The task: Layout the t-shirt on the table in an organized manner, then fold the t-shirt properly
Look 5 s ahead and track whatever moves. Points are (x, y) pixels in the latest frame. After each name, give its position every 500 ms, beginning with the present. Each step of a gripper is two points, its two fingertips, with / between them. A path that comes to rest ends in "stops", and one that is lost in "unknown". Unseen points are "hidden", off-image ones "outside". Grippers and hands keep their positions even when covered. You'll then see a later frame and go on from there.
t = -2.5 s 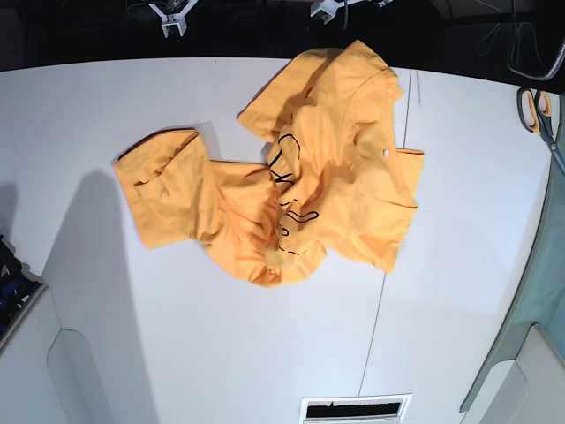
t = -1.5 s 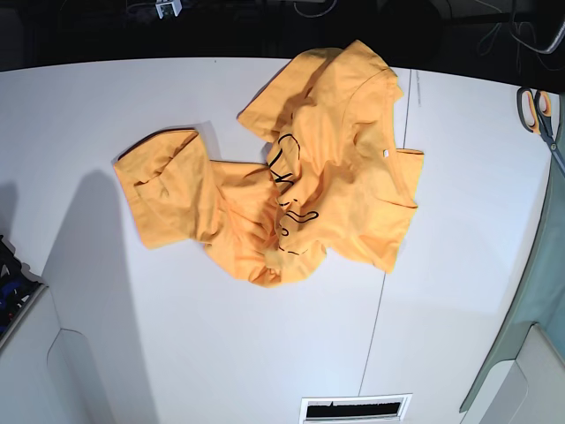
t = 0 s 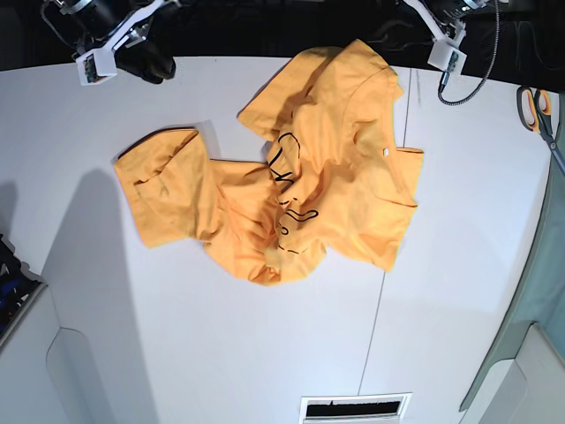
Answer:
orange t-shirt: (292, 179) (292, 179) (291, 186) (294, 194) (293, 188) (290, 182) (288, 181) (281, 177) (286, 200) (313, 214) (294, 216)
robot's left gripper: (379, 48)/(361, 39) (373, 75)/(347, 59) (372, 102)/(348, 91) (374, 104)/(373, 103) (400, 162)/(399, 161) (447, 174)/(446, 173) (407, 115)/(384, 107) (343, 88)/(341, 87) (416, 197)/(415, 196) (400, 336)/(398, 334) (212, 320)/(211, 318)
robot's right gripper: (180, 67)/(171, 71) (159, 154)/(137, 159) (208, 152)/(184, 157) (191, 166)/(190, 166) (180, 140)/(178, 140) (181, 141)/(180, 141) (177, 136)/(176, 136) (177, 135)/(175, 136) (178, 127)/(177, 127) (335, 77)/(334, 78) (360, 75)/(342, 97)

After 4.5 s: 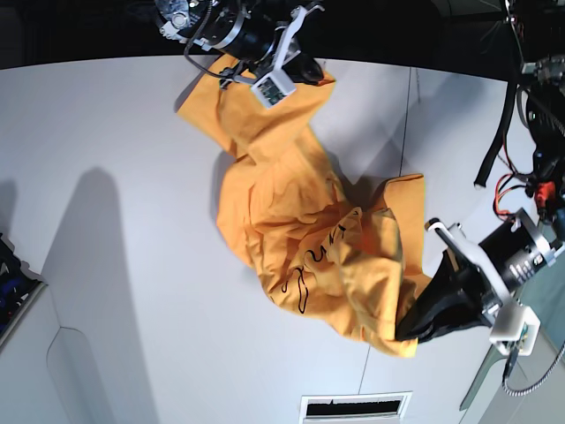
orange t-shirt: (313, 214) (294, 216) (267, 192) (264, 182) (261, 184) (258, 186) (250, 191) (245, 194) stops
robot's left gripper: (400, 336)/(398, 334) (212, 320)/(211, 318) (133, 275)/(132, 273) (144, 284)/(125, 254) (243, 292)/(223, 271) (320, 278)/(299, 264) (346, 199)/(327, 189) (326, 177)/(307, 164) (257, 131)/(238, 114) (222, 119)/(202, 103) (230, 104)/(212, 90)
robot's right gripper: (335, 77)/(334, 78) (360, 75)/(342, 97) (330, 67)/(309, 90) (288, 73)/(265, 93) (248, 164)/(221, 179) (286, 189)/(267, 212) (277, 190)/(261, 213) (276, 219)/(259, 242) (268, 211)/(251, 233) (271, 213)/(254, 234) (268, 219)/(259, 230)

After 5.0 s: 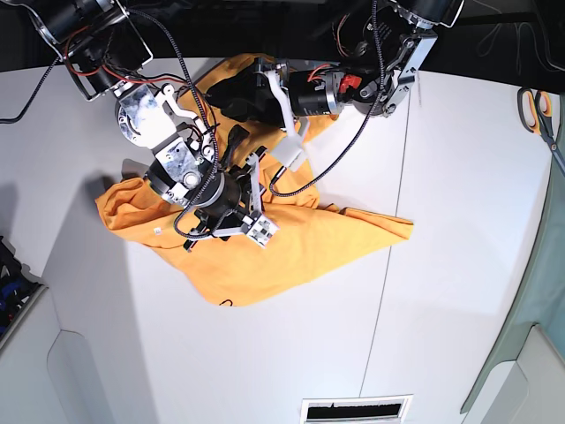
orange t-shirt: (245, 196) (239, 198) (227, 216) (230, 212) (231, 211) (231, 210) (231, 210) (231, 211) (231, 218) (229, 225) (225, 215)
robot's left gripper: (230, 104)/(212, 90) (264, 104)/(247, 89) (312, 103)/(296, 87) (319, 96)/(303, 80) (322, 98)/(305, 82) (325, 102)/(309, 86) (327, 105)/(311, 89) (328, 107)/(312, 89) (354, 136)/(338, 115) (411, 196)/(390, 176) (408, 195)/(388, 172)
robot's right gripper: (268, 219)/(259, 230) (232, 262)/(231, 263) (174, 355)/(173, 356) (107, 353)/(86, 355) (197, 248)/(177, 255) (198, 192)/(172, 203) (179, 180)/(153, 188) (178, 169)/(172, 170) (148, 179)/(147, 179) (77, 136)/(76, 136) (84, 134)/(67, 135)

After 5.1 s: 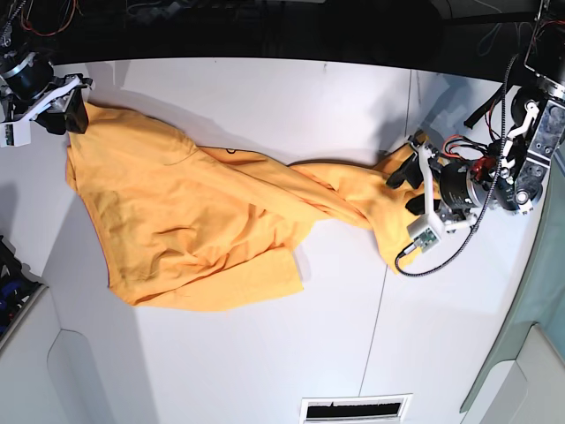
robot's left gripper: (402, 205)/(383, 181) (423, 222)/(402, 199) (451, 209)/(429, 193) (423, 200)/(421, 198) (446, 248)/(444, 246) (449, 259)/(446, 257) (447, 253)/(445, 251) (447, 252)/(445, 250) (447, 254)/(445, 252) (445, 249)/(443, 247) (443, 229)/(441, 228)
robot's right gripper: (86, 136)/(69, 137) (192, 201)/(173, 209) (339, 221)/(318, 240) (333, 250)/(332, 251) (331, 232)/(330, 233) (303, 149)/(302, 150) (347, 217)/(327, 234) (354, 213)/(353, 214) (324, 147)/(323, 148) (318, 112)/(314, 117) (367, 181)/(346, 202)

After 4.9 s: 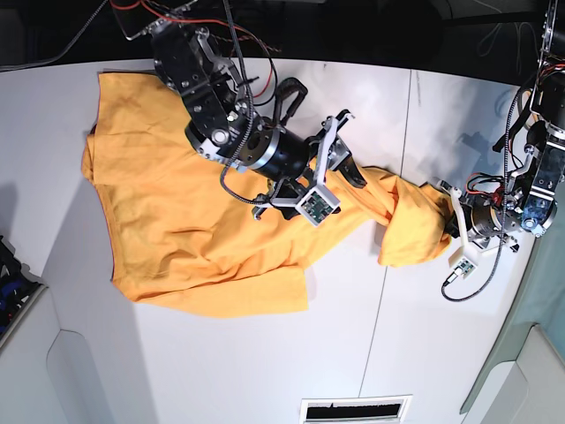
orange t-shirt: (234, 209) (237, 206) (239, 201) (240, 195) (242, 198) (242, 199) (243, 202) (245, 205) (245, 197) stops
robot's left gripper: (443, 230)/(441, 228) (451, 239)/(449, 237) (445, 246)/(443, 244) (446, 244)/(444, 242) (453, 244)/(451, 242) (451, 244)/(449, 242) (451, 244)/(445, 240) (462, 277)/(452, 270) (462, 271)/(446, 259) (450, 250)/(434, 238) (468, 235)/(450, 225)
robot's right gripper: (369, 185)/(348, 207) (374, 181)/(373, 182) (323, 131)/(322, 133) (315, 82)/(313, 85) (369, 162)/(347, 182) (385, 185)/(366, 198) (378, 196)/(377, 197) (375, 218)/(374, 220) (326, 109)/(325, 111) (336, 142)/(317, 160) (365, 191)/(345, 202)

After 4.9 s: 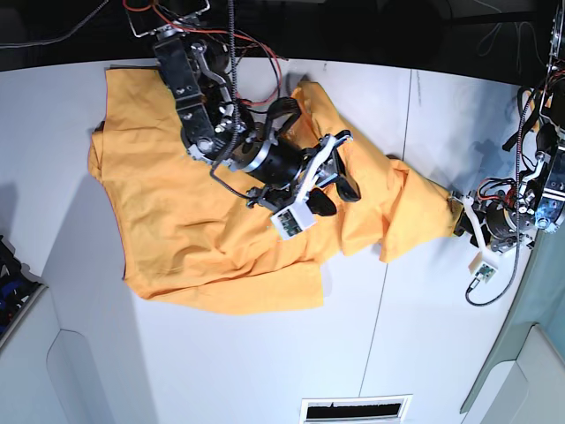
orange t-shirt: (245, 195) (245, 195) (245, 196) (252, 185) (259, 183) (266, 180) (271, 179) stops
robot's left gripper: (466, 244)/(448, 233) (449, 233)/(431, 224) (438, 236)/(436, 236) (449, 265)/(448, 264) (464, 261)/(452, 254) (424, 256)/(404, 243) (391, 224)/(370, 208) (394, 210)/(371, 194) (370, 195)/(343, 183) (356, 191)/(326, 183) (372, 172)/(342, 165)
robot's right gripper: (362, 201)/(341, 214) (363, 178)/(356, 181) (371, 195)/(369, 196) (400, 83)/(399, 85) (413, 94)/(398, 118) (225, 250)/(224, 250) (208, 210)/(208, 210) (206, 222)/(205, 222) stops

